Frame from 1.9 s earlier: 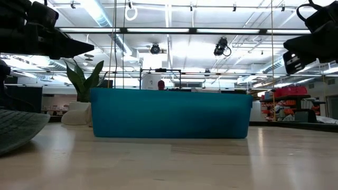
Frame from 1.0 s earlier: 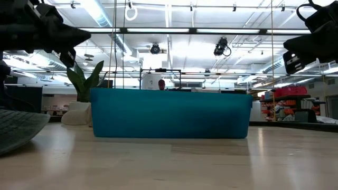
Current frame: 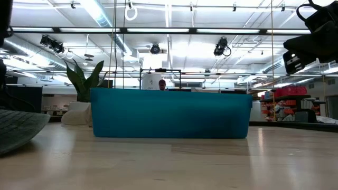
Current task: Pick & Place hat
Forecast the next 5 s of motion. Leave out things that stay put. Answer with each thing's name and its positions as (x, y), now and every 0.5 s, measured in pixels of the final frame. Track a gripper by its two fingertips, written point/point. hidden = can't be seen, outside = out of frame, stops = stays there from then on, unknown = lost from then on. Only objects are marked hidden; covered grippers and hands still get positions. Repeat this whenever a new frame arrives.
dark gray cap: (12, 127) (12, 127) (12, 127) (12, 127) (12, 127) (17, 128) (17, 127) (26, 81) (52, 39) (93, 38) (133, 44)
robot's left gripper: outside outside outside outside outside outside outside outside (29, 1)/(28, 1) (115, 11)/(115, 11) (154, 25)/(154, 25)

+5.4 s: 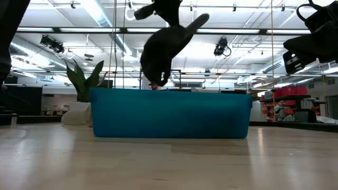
dark gray cap: (166, 49) (169, 72) (172, 96) (174, 100) (176, 104) (176, 106) stops
beige cap: (89, 116) (89, 116) (89, 116) (89, 116) (89, 116) (89, 116) (89, 116) (89, 116) (89, 116) (88, 115) (96, 104)
robot's left gripper: (176, 29)/(176, 29) (177, 54)/(177, 54) (189, 83)/(189, 83) (191, 115)/(191, 115) (192, 103)/(189, 105) (200, 70)/(194, 77) (159, 41)/(159, 41) (122, 58)/(124, 61) (98, 81)/(105, 84) (87, 108)/(94, 112) (86, 106)/(86, 107)

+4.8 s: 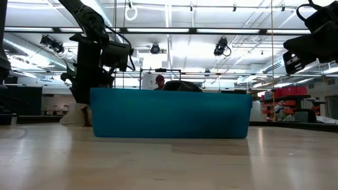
beige cap: (88, 115) (108, 87) (127, 43) (155, 45) (173, 87) (168, 109) (167, 104) stops
robot's left gripper: (84, 110)/(85, 111) (99, 80)/(99, 80) (133, 36)/(133, 36) (159, 34)/(158, 34) (173, 73)/(173, 73) (176, 102)/(173, 104) (186, 90)/(180, 98) (173, 95)/(166, 100) (176, 58)/(170, 57) (158, 47)/(153, 43) (126, 43)/(122, 39)

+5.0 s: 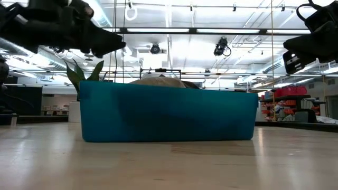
robot's left gripper: (126, 43)/(122, 39) (112, 45)/(109, 41) (102, 41)/(99, 36) (94, 47)/(87, 43) (94, 50)/(87, 47) stops

